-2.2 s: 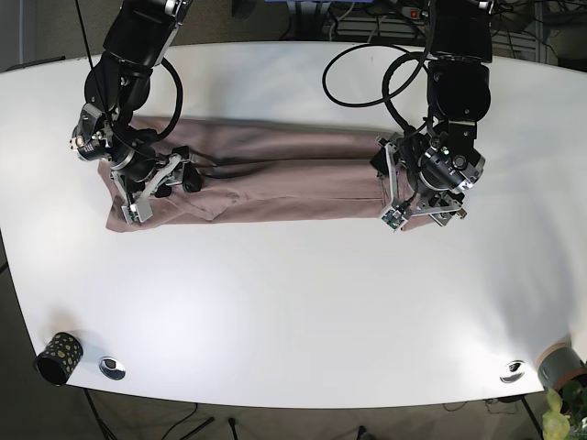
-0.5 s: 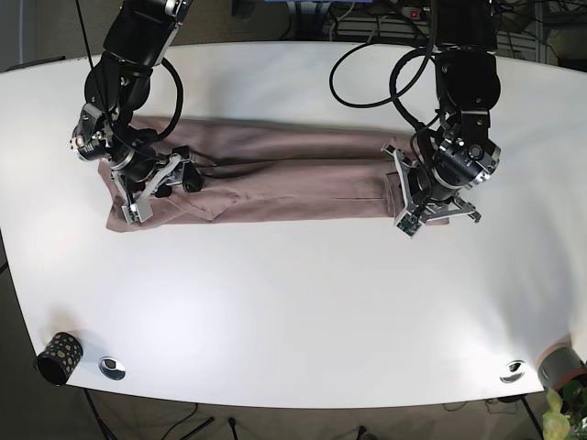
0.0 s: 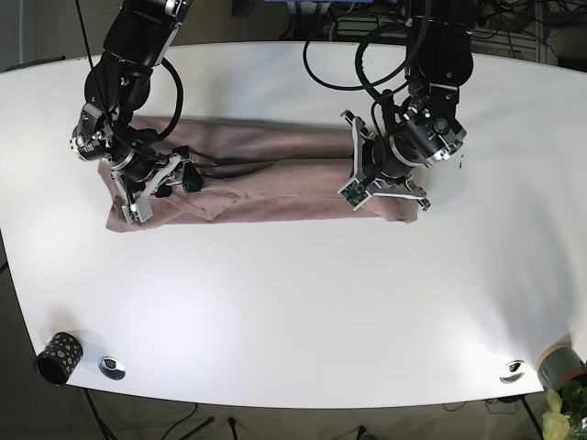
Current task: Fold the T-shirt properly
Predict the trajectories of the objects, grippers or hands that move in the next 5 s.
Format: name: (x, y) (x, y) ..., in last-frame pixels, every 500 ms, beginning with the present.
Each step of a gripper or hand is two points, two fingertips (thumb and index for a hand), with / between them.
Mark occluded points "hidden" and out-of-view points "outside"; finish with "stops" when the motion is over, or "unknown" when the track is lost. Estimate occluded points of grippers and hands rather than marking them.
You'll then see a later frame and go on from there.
pink T-shirt: (261, 172) (252, 172) (246, 172) (243, 173) (241, 173) (241, 173) (241, 173) (241, 173) (242, 174) (245, 176) (246, 177)
robot's left gripper: (360, 186)/(359, 184) (331, 200)/(330, 199) (301, 178)/(300, 177) (280, 185)/(279, 183) (287, 199)/(263, 168) (335, 208)/(307, 183) (336, 202)/(309, 178) (363, 208)/(333, 183) (379, 193)/(350, 175) (399, 193)/(371, 175) (415, 217)/(383, 198)
robot's right gripper: (194, 186)/(167, 189) (194, 186)/(167, 189) (194, 186)/(167, 189) (194, 186)/(167, 189) (194, 186)/(167, 189) (194, 186)/(167, 189) (194, 186)/(167, 189) (163, 201)/(137, 200) (98, 214)/(76, 208) (102, 193)/(82, 182) (133, 185)/(109, 172)

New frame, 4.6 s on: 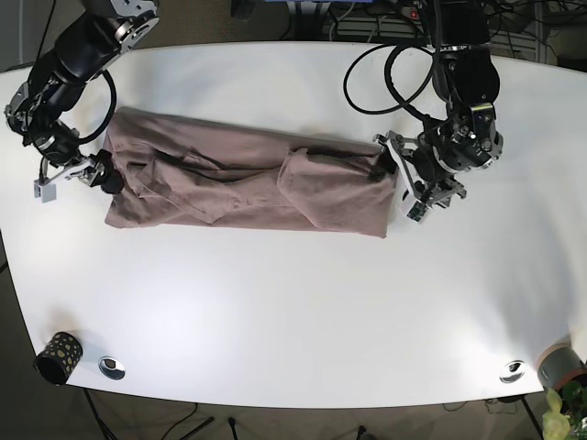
pink T-shirt: (246, 177) (246, 177) (246, 177) (246, 177) (247, 177) (236, 177) (206, 182) (193, 191) (206, 192) (219, 194) (224, 193)
robot's left gripper: (406, 200)/(377, 182) (416, 216)/(384, 198) (416, 214)/(385, 195) (414, 207)/(383, 189) (396, 210)/(365, 195) (389, 200)/(358, 188) (350, 194)/(321, 177) (281, 176)/(257, 152) (281, 176)/(258, 152) (279, 181)/(255, 157) (313, 223)/(284, 201)
robot's right gripper: (114, 189)/(91, 176) (142, 186)/(117, 175) (132, 189)/(105, 180) (116, 178)/(93, 165) (153, 188)/(129, 177) (151, 177)/(144, 174) (106, 189)/(103, 188) (170, 214)/(166, 215) (230, 205)/(226, 207) (245, 199)/(204, 224) (218, 191)/(183, 207)

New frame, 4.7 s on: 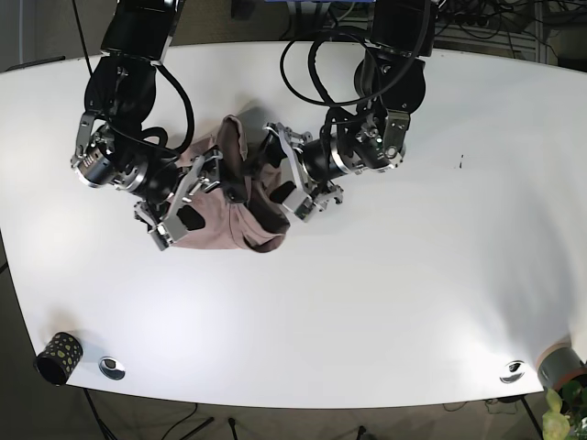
pink T-shirt: (225, 194) (223, 193) (221, 191) (220, 190) (220, 190) (220, 190) (235, 186) (246, 184) (248, 183) (246, 183) (258, 184)
robot's left gripper: (277, 201)/(251, 177) (362, 224)/(332, 203) (394, 242)/(363, 220) (304, 239)/(277, 209) (250, 205)/(228, 175) (261, 178)/(242, 148) (318, 196)/(298, 169) (355, 243)/(331, 214) (291, 221)/(268, 191) (271, 178)/(261, 167) (295, 176)/(285, 166)
robot's right gripper: (236, 200)/(198, 222) (224, 176)/(193, 191) (295, 139)/(274, 156) (197, 198)/(173, 208) (161, 244)/(140, 246) (168, 234)/(146, 237) (185, 202)/(164, 206) (192, 209)/(167, 218) (176, 202)/(158, 207) (160, 219)/(152, 220) (168, 203)/(161, 204)

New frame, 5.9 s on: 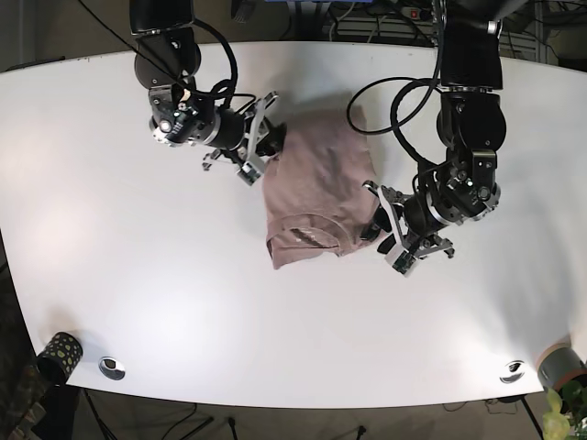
pink T-shirt: (319, 188) (339, 181) (335, 180) (324, 180) (449, 194) (530, 191) (568, 165) (579, 153) stops
camouflage T-shirt: hidden hidden hidden hidden hidden hidden hidden hidden (390, 357) (234, 362) (272, 312)
robot's left gripper: (376, 248)/(364, 237) (368, 247)/(340, 227) (354, 223)/(324, 206) (346, 192)/(320, 173) (462, 198)/(436, 183) (544, 194)/(521, 184) outside/(567, 155) outside outside/(559, 220) (504, 231)/(471, 227) (463, 134)/(429, 130)
robot's right gripper: (276, 144)/(269, 149) (291, 154)/(284, 160) (230, 173)/(222, 178) (224, 175)/(216, 179) (224, 175)/(216, 179) (223, 179)/(214, 183) (213, 187)/(204, 191) (207, 190)/(198, 195) (170, 205)/(161, 209) (168, 189)/(159, 193) (156, 123)/(147, 126)

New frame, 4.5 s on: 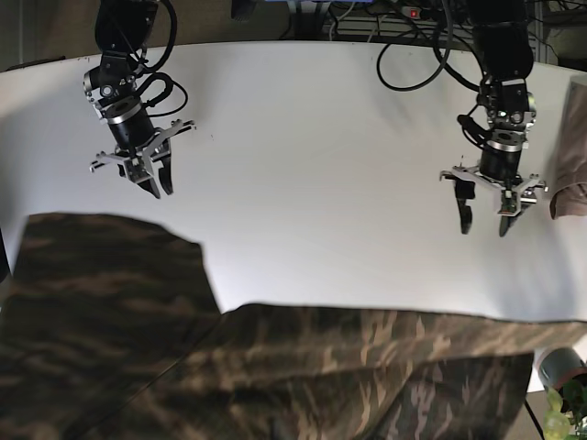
camouflage T-shirt: (234, 362) (272, 312) (306, 302) (377, 320) (243, 289) (88, 280) (77, 294) (192, 292) (260, 291) (277, 248) (256, 238)
hand on the left: outside (128, 295)/(147, 291) (193, 306)/(216, 300) outside outside outside outside (147, 353)/(191, 376) outside (101, 194)/(121, 191) (97, 164)/(118, 155)
hand on the right: outside (169, 419)/(181, 421) outside outside outside outside outside outside outside (134, 392)/(148, 384) (141, 365)/(153, 361)
robot's left gripper: (504, 231)/(471, 227) (463, 134)/(429, 130) (453, 38)/(419, 33) outside outside outside (421, 5)/(396, 6) (417, 7)/(392, 9) (419, 7)/(394, 8) (422, 7)/(397, 8) outside
robot's right gripper: (168, 189)/(159, 193) (156, 123)/(147, 126) (160, 53)/(151, 55) outside outside outside (211, 12)/(204, 13) (215, 27)/(208, 27) (216, 31)/(210, 31) (213, 32)/(206, 33) (214, 7)/(208, 7)

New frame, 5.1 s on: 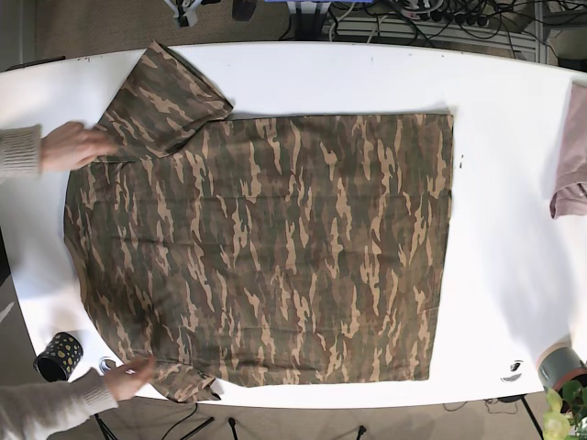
camouflage T-shirt: (249, 236) (249, 228) (247, 226) stops
hand on the left: (94, 159)/(116, 148) (139, 120)/(162, 89) (124, 146)/(149, 116) (109, 166)/(137, 132) (99, 174)/(130, 136) (100, 172)/(130, 135) (71, 214)/(94, 197) (51, 220)/(78, 203) outside outside outside
hand on the right: (142, 363)/(154, 360) (191, 388)/(202, 394) (191, 396)/(208, 410) (195, 390)/(208, 401) (200, 388)/(208, 396) (207, 412)/(212, 420) (183, 378)/(207, 393) (90, 332)/(125, 351) outside outside outside
robot's left gripper: outside outside outside outside (498, 39)/(457, 44) (498, 85)/(454, 94) (478, 123)/(435, 125) (461, 132)/(418, 133) (449, 133)/(405, 132) (449, 133)/(405, 132) (459, 134)/(415, 134)
robot's right gripper: outside outside outside outside (166, 11)/(157, 14) (167, 65)/(158, 67) (164, 89)/(139, 90) (113, 104)/(95, 100) (88, 90)/(74, 81) (106, 92)/(94, 83) (124, 81)/(110, 74)

